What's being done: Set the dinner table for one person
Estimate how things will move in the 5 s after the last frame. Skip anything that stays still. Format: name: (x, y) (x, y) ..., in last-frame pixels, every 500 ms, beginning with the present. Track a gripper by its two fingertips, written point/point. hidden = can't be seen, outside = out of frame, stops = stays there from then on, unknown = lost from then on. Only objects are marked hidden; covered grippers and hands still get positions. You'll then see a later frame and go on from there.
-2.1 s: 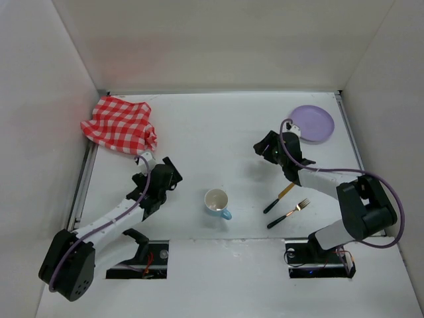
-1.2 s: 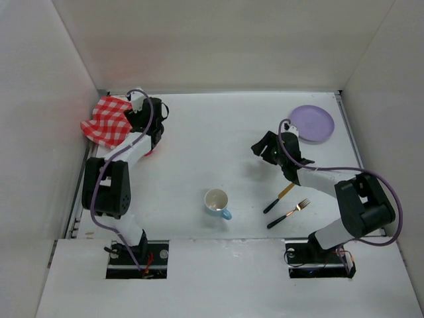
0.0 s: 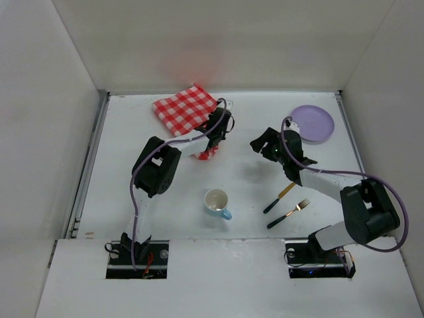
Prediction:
red checkered cloth: (190, 119) (190, 119) (190, 119) (193, 120) (192, 123) (164, 137) (164, 137) (175, 134) (235, 126) stops
robot's left gripper: (214, 130)/(220, 131) (224, 108)/(241, 115) (215, 121)/(227, 129) (217, 117)/(219, 118) (153, 109)/(157, 108) (125, 163)/(138, 151) (128, 172)/(143, 158) (151, 166)/(155, 162) (176, 153)/(185, 146) (194, 116)/(211, 111) (199, 114)/(214, 114)
robot's right gripper: (251, 143)/(262, 148) (258, 144)/(268, 150) (262, 141)/(272, 148) (262, 141)/(271, 148) (254, 144)/(264, 151) (237, 146)/(251, 150) (210, 136)/(226, 139) (228, 131)/(228, 131) (266, 168)/(278, 175) (269, 162)/(274, 165) (265, 159)/(271, 163)

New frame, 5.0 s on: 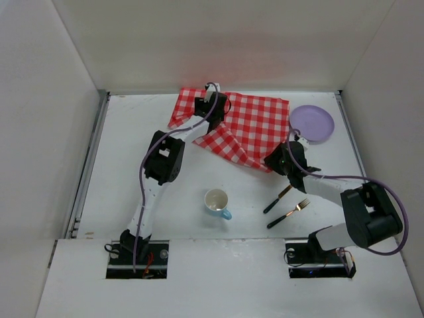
red checkered cloth: (236, 127) (231, 125) (231, 125) (216, 131) (216, 139) (217, 140) stops
robot's left gripper: (199, 114)/(215, 115) (200, 114)/(203, 114) (180, 111)/(182, 110) (158, 141)/(161, 140) (141, 165)/(156, 155) (141, 173)/(150, 165) (150, 178)/(153, 175) (147, 180)/(153, 175) (164, 163)/(175, 158) (161, 163)/(172, 158) (160, 164)/(171, 159)
robot's right gripper: (265, 159)/(271, 163) (263, 158)/(269, 162) (265, 158)/(266, 159) (256, 144)/(260, 147) (272, 159)/(283, 167) (269, 175)/(279, 180) (281, 170)/(281, 170) (281, 166)/(288, 173) (301, 134)/(308, 145) (319, 139)/(321, 143) (322, 132)/(325, 136)

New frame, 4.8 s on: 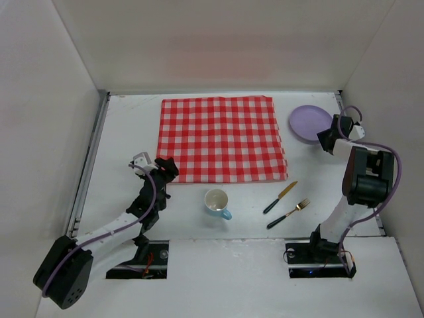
purple plate: (311, 123) (311, 123) (310, 121) (305, 124) (267, 120) (222, 124) (206, 138) stops
robot's right gripper: (321, 137)/(323, 141) (320, 135)/(322, 139) (318, 138)/(320, 140) (319, 140)/(319, 140) (311, 122)/(311, 122) (233, 141)/(233, 141) (227, 139)/(227, 139) (229, 144)/(231, 144) (232, 142)/(242, 143) (220, 184)/(230, 180) (223, 198)/(225, 197)

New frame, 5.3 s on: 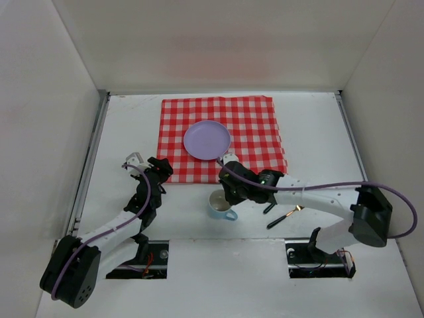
light blue mug: (221, 205) (246, 133) (259, 105) (260, 109) stops
gold fork with dark handle: (289, 213) (289, 213) (289, 213) (289, 213) (289, 213) (289, 213) (289, 213) (289, 213) (290, 216) (286, 218) (244, 185)
robot's left gripper: (155, 165)/(165, 158) (156, 167)/(167, 160) (158, 169)/(169, 162) (158, 169)/(169, 162) (170, 165)/(176, 162) (212, 169)/(218, 170) (274, 204)/(279, 212) (279, 209)/(284, 219) (279, 217)/(283, 225) (281, 228)/(282, 232) (236, 176)/(239, 178)
robot's right gripper: (227, 197)/(227, 197) (255, 116)/(256, 116) (271, 109)/(272, 109) (266, 106)/(273, 108) (273, 98)/(282, 102) (292, 155)/(292, 155) (298, 148)/(302, 151) (303, 144)/(306, 147) (301, 145)/(305, 148) (306, 144)/(311, 149) (310, 142)/(316, 149)

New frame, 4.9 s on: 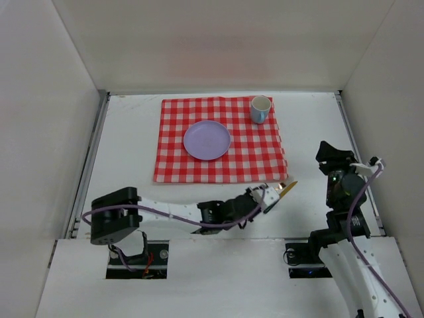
gold fork with dark handle: (264, 199) (179, 135) (176, 142) (174, 147) stops
gold knife with dark handle: (280, 197) (280, 197) (280, 197) (280, 197) (280, 197) (280, 197) (279, 193) (275, 181) (251, 154) (243, 140) (244, 141)
robot's left gripper: (261, 197)/(263, 201) (181, 143)/(184, 143) (173, 152)/(177, 152) (171, 154)/(177, 153) (210, 151)/(219, 154) (267, 201)/(275, 209) (271, 202)/(277, 209) (263, 206)/(266, 209) (242, 159)/(246, 159) (244, 143)/(248, 143) (244, 151)/(247, 151)
robot's right gripper: (322, 141)/(327, 147) (272, 156)/(280, 160) (266, 156)/(274, 160) (268, 154)/(276, 158) (281, 149)/(281, 149) (302, 144)/(307, 149) (302, 146)/(307, 151) (306, 146)/(311, 151) (301, 147)/(306, 153) (286, 150)/(292, 155) (286, 148)/(292, 153)

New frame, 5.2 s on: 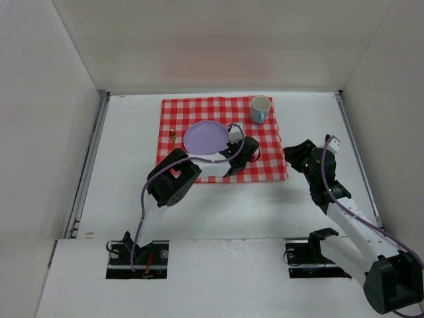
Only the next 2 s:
robot's left gripper: (244, 152)/(247, 151) (237, 155)/(259, 153) (215, 152)/(240, 151) (160, 174)/(183, 163) (151, 187)/(174, 177)
robot's right gripper: (285, 148)/(292, 153) (285, 148)/(291, 153) (283, 152)/(284, 153) (278, 154)/(287, 159) (275, 152)/(284, 157)

